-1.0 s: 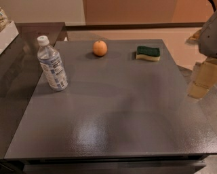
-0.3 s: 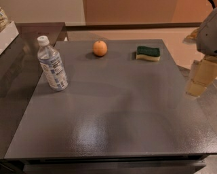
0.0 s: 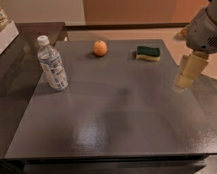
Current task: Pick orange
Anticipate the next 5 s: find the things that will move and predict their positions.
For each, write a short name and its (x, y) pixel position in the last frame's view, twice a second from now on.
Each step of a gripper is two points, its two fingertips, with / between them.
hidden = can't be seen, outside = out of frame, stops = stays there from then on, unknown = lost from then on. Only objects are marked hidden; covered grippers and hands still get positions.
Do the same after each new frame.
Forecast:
orange: (100, 48) (100, 48) (100, 48) (100, 48) (100, 48) (100, 48) (100, 48) (100, 48) (100, 48) (101, 47) (104, 43)
robot gripper: (178, 89)/(175, 38) (157, 77)/(159, 33) (139, 65)/(144, 28) (124, 58)/(131, 26) (114, 58)/(122, 28) (103, 58)/(114, 30) (97, 59)/(107, 34) (96, 59)/(105, 36) (94, 58)/(102, 37) (96, 53)/(99, 43) (99, 49)/(102, 39)

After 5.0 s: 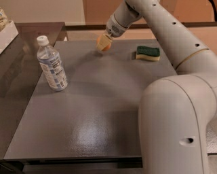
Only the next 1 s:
orange: (104, 43) (107, 31) (110, 20)
robot gripper: (99, 49)/(102, 39) (102, 38)/(104, 28) (104, 28)/(107, 17)

